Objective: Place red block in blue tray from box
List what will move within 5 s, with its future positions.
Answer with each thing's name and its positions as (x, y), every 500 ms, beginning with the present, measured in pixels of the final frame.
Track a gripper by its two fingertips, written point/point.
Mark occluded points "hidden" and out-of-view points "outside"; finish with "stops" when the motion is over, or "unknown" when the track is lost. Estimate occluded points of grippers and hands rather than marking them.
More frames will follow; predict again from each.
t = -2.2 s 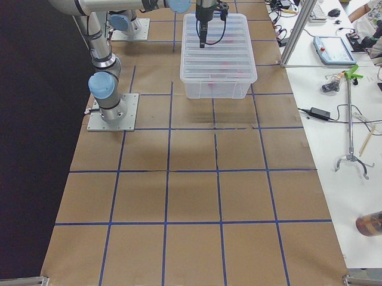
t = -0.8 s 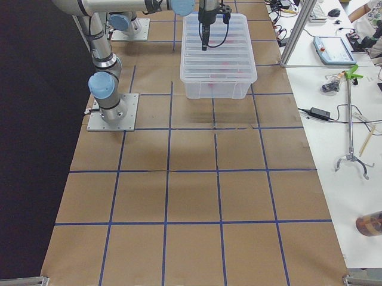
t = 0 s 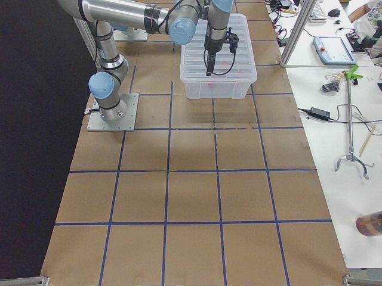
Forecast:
clear ribbed plastic lid: (217, 46) (217, 46) (218, 48) (218, 50) (218, 55) (218, 64) (218, 73) (218, 77) stops
robot's left gripper: outside outside outside outside outside outside outside outside/(197, 2) (210, 5)/(196, 6) (218, 22)/(204, 21) (220, 39)/(207, 38)
robot's right gripper: (209, 62)/(208, 75) (208, 71)/(207, 84) (210, 78)/(210, 91) (211, 81)/(212, 94) (213, 91)/(214, 104) (212, 103)/(213, 117) (210, 116)/(211, 131) (211, 112)/(211, 127) (213, 84)/(212, 98) (213, 46)/(209, 59) (208, 32)/(205, 44)

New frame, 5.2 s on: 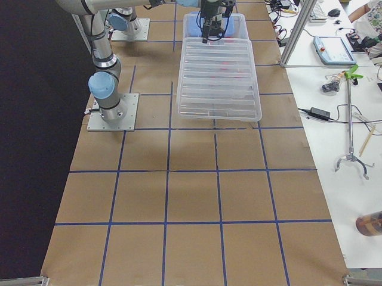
clear ribbed plastic lid: (218, 77) (218, 77) (218, 77) (218, 77) (218, 77) (218, 77) (218, 77) (218, 77) (218, 73) (218, 67) (218, 60)
robot's left gripper: (218, 44)/(206, 43) (215, 46)/(208, 46) (215, 30)/(210, 30) (213, 7)/(208, 7) (208, 4)/(204, 4) (207, 19)/(203, 19) (207, 24)/(202, 24) (210, 18)/(199, 17) outside outside outside
robot's right gripper: (208, 31)/(205, 43) (208, 32)/(205, 44) (208, 33)/(206, 44) (213, 44)/(213, 56) (217, 78)/(217, 92) (219, 117)/(219, 134) (216, 129)/(215, 145) (213, 126)/(212, 142) (216, 115)/(215, 130) (214, 108)/(212, 123) (210, 100)/(208, 113)

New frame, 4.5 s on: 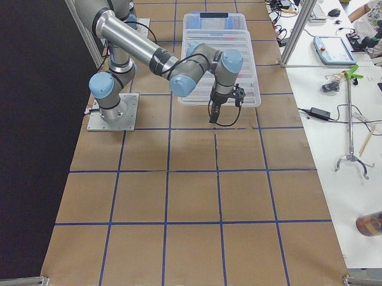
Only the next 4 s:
clear ribbed plastic lid: (218, 66) (218, 60) (218, 54) (218, 48) stops
robot's right gripper: (213, 107)/(211, 122) (210, 99)/(208, 113) (210, 92)/(208, 105) (210, 85)/(208, 98) (212, 82)/(209, 95) (217, 69)/(215, 82) (211, 44)/(209, 56) (205, 37)/(203, 49) (202, 35)/(200, 46)

